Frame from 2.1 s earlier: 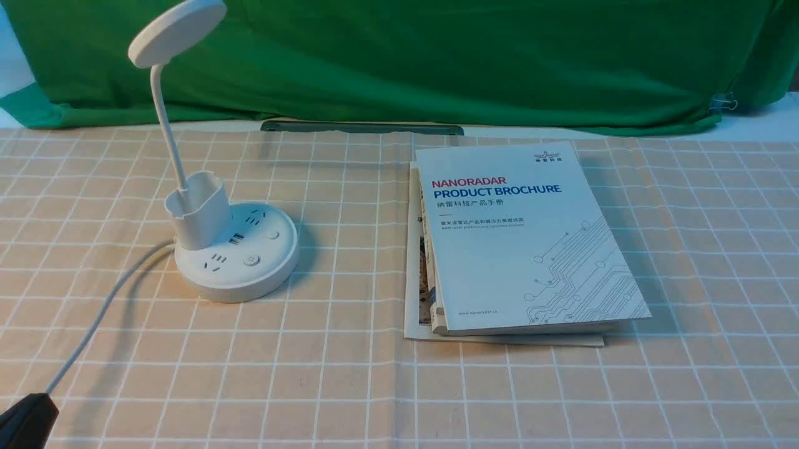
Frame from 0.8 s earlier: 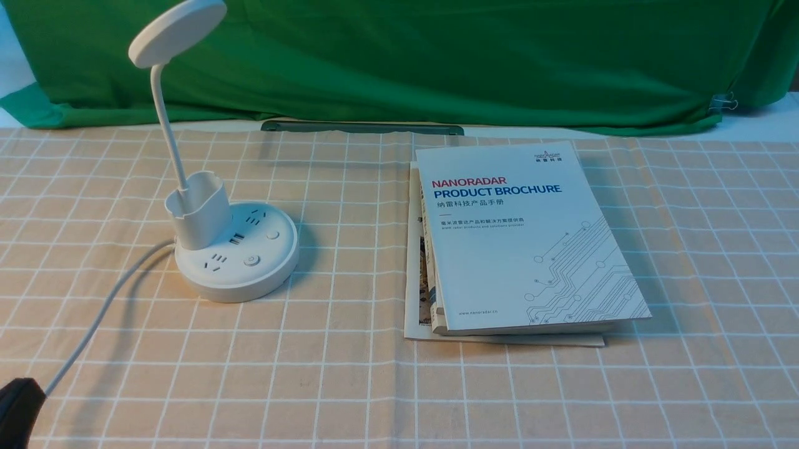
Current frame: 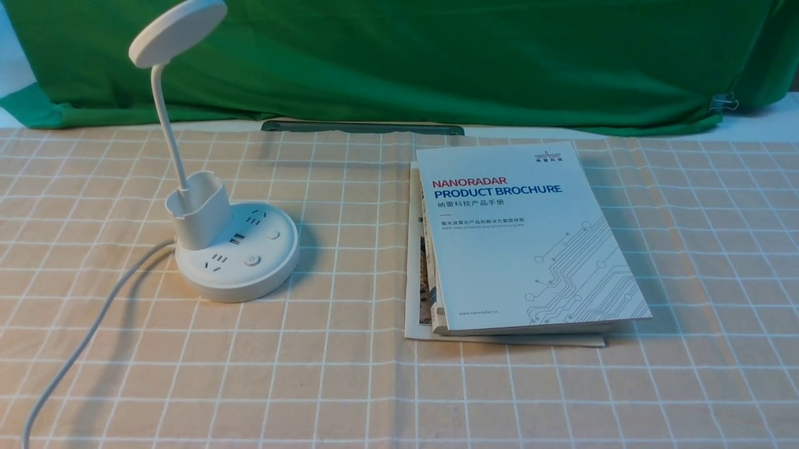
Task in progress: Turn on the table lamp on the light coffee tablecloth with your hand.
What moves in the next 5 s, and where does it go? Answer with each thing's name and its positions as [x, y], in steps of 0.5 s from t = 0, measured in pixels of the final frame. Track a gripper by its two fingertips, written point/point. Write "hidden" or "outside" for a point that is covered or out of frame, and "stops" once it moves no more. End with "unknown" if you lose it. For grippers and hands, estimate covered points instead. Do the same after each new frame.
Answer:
robot's left gripper: outside [120, 324]/[121, 324] [281, 270]/[281, 270] [296, 204]/[296, 204] [298, 215]/[298, 215] [288, 218]/[288, 218] [292, 222]/[292, 222] [292, 226]/[292, 226] [299, 212]/[299, 212] [379, 252]/[379, 252] [309, 210]/[309, 210]

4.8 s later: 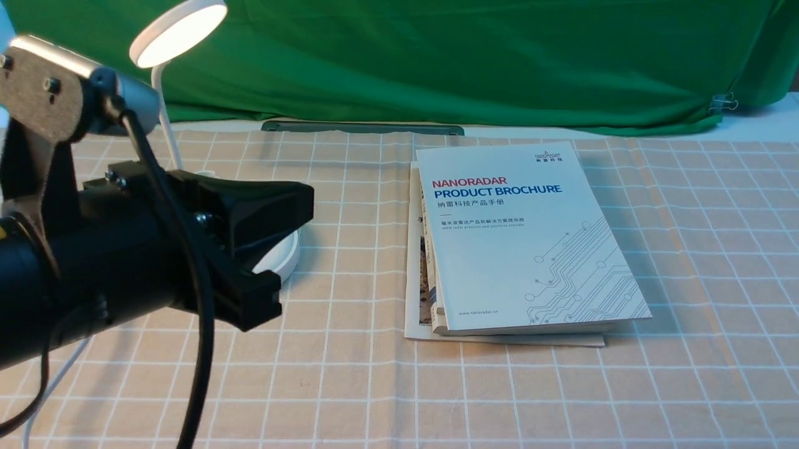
robot's left gripper: [314, 206]/[314, 206] [265, 219]/[265, 219] [107, 328]/[109, 330] [43, 340]/[46, 341] [29, 405]/[32, 405] [50, 402]/[53, 402] stops

